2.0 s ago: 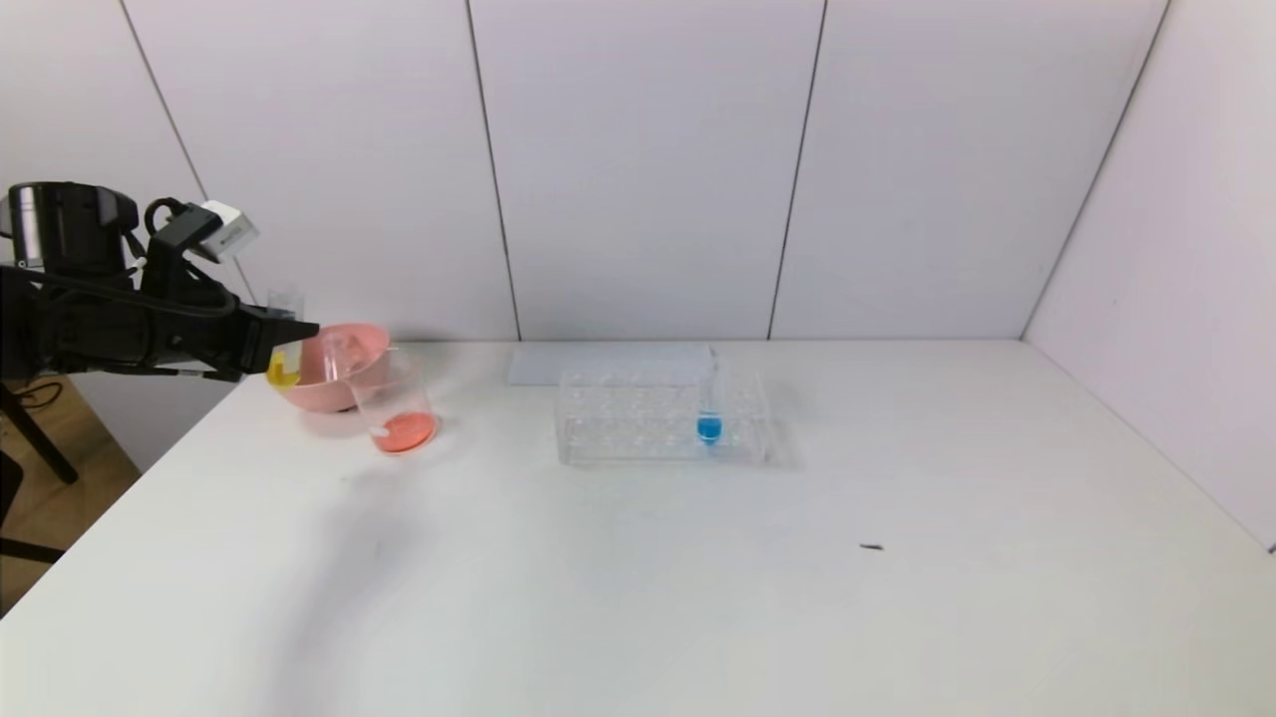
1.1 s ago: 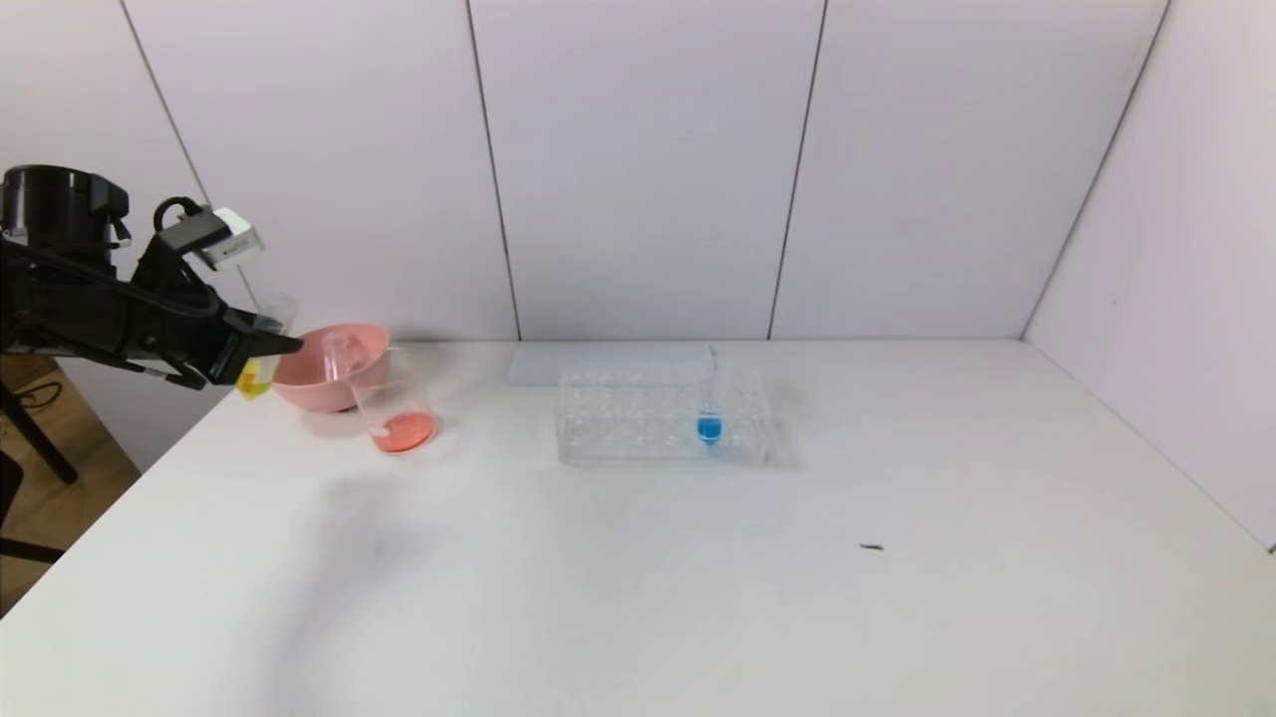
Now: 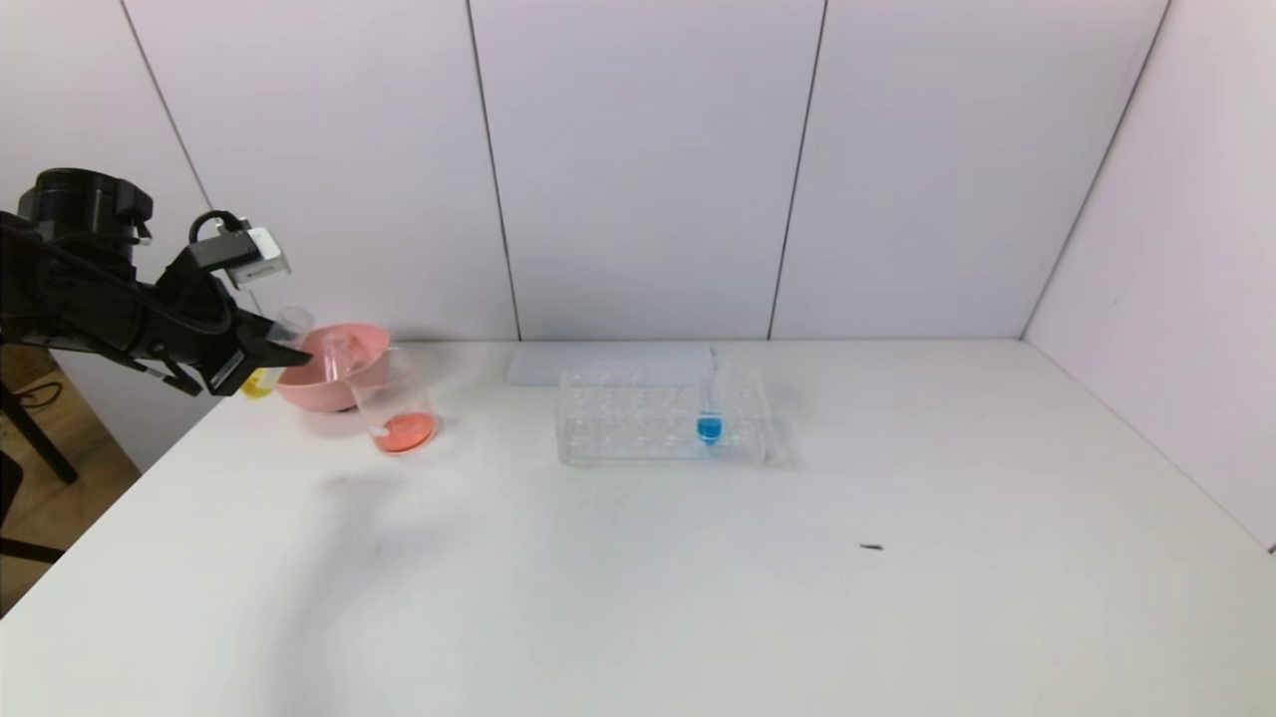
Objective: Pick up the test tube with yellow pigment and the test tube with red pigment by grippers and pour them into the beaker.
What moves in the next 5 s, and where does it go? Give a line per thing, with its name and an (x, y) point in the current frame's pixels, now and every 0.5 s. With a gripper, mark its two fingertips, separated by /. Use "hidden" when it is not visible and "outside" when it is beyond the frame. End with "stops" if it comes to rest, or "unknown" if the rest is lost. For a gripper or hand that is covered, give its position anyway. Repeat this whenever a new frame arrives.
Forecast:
clear test tube with yellow pigment: (275, 353) (273, 353) (267, 351) (268, 350) (279, 349) (287, 347) (292, 343) (299, 341) stops
robot's left gripper: (293, 341)/(302, 356) (291, 340)/(300, 355) (281, 341)/(289, 357) (285, 338)/(292, 355) (298, 340)/(304, 357) (304, 339)/(308, 357) (311, 332)/(314, 351) stops

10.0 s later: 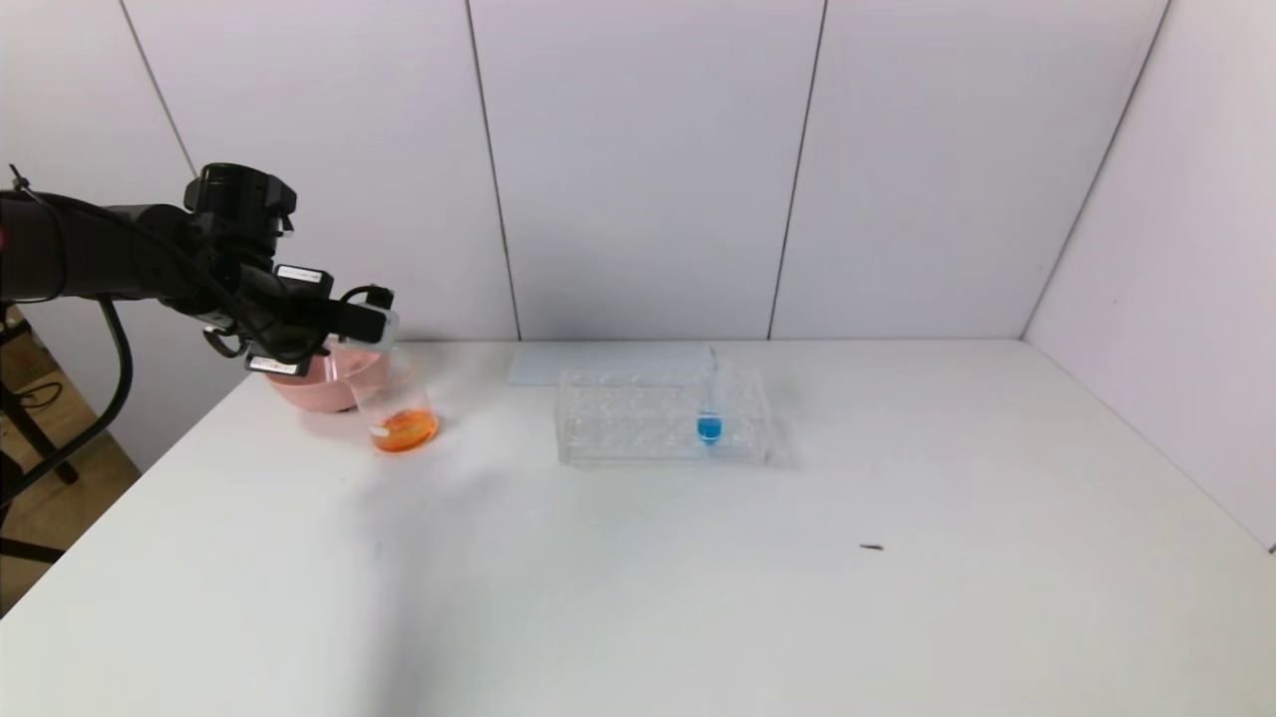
clear test tube with yellow pigment: (327, 335) (327, 325) (330, 323) (328, 318) (319, 314) (310, 315) (299, 312) (280, 306) (259, 289) (262, 282) (275, 285)
robot's left gripper: (330, 330)/(325, 348) (332, 315)/(327, 334) (333, 306)/(328, 325) (331, 303)/(326, 322) (323, 300)/(318, 319) (313, 305)/(310, 324) (304, 306)/(304, 326) (286, 300)/(292, 319) (266, 284)/(279, 301) (271, 270)/(288, 284) (279, 268)/(298, 277)

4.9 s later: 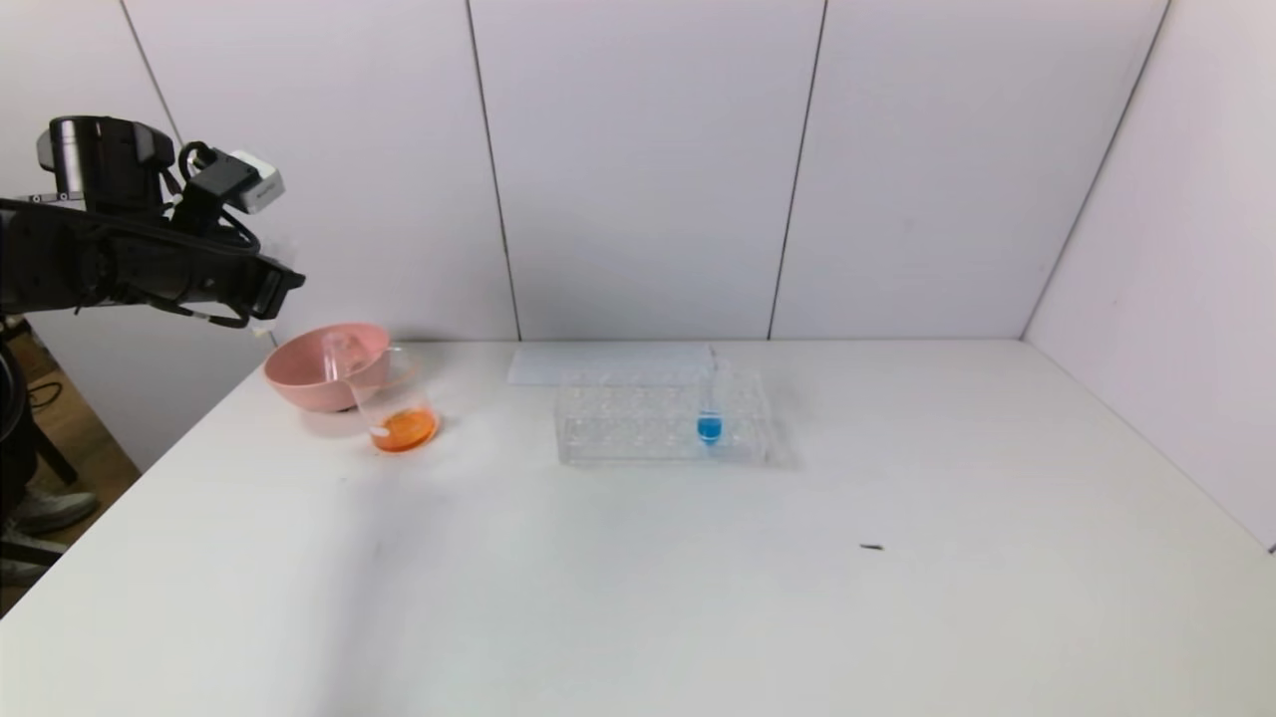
clear test tube with yellow pigment: (273, 285) (286, 287) (297, 290) (308, 293) (327, 293) (341, 307) (342, 319) (339, 321) (344, 337) (349, 353) (349, 353)
robot's left gripper: (277, 269)/(296, 278) (287, 271)/(307, 276) (292, 273)/(311, 276) (304, 280)/(323, 281) (322, 274)/(340, 275) (338, 290)/(355, 290) (339, 302)/(355, 301) (333, 302)/(349, 302) (326, 305)/(354, 304) (304, 301)/(372, 298) (298, 285)/(370, 283)

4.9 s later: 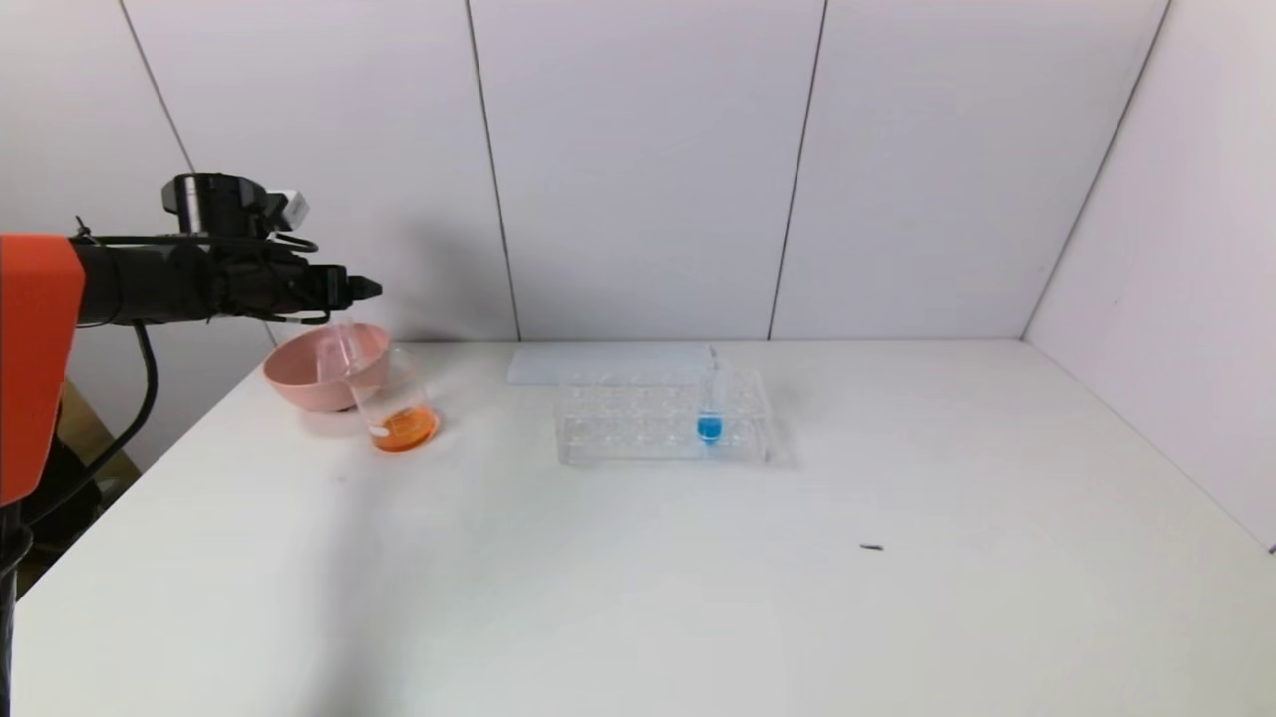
robot's left gripper: (301, 291)/(373, 289) (300, 269)/(374, 268) (290, 248)/(371, 249) (269, 239)/(356, 241) (258, 227)/(350, 231) (234, 226)/(333, 232) (201, 223)/(309, 231) (163, 238)/(279, 247) (120, 257)/(245, 268) (61, 289)/(197, 303) outside/(136, 334)

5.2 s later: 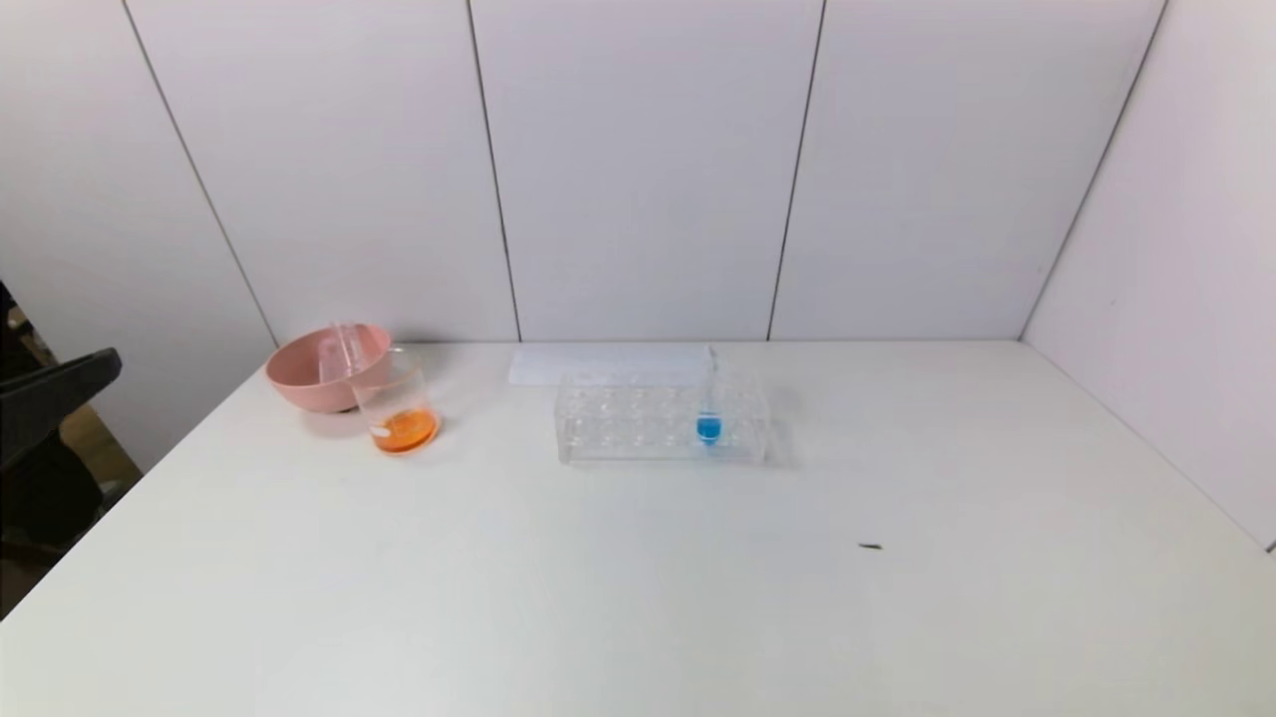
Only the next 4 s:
robot's left gripper: outside/(106, 353) outside/(30, 443) outside outside outside outside outside outside outside

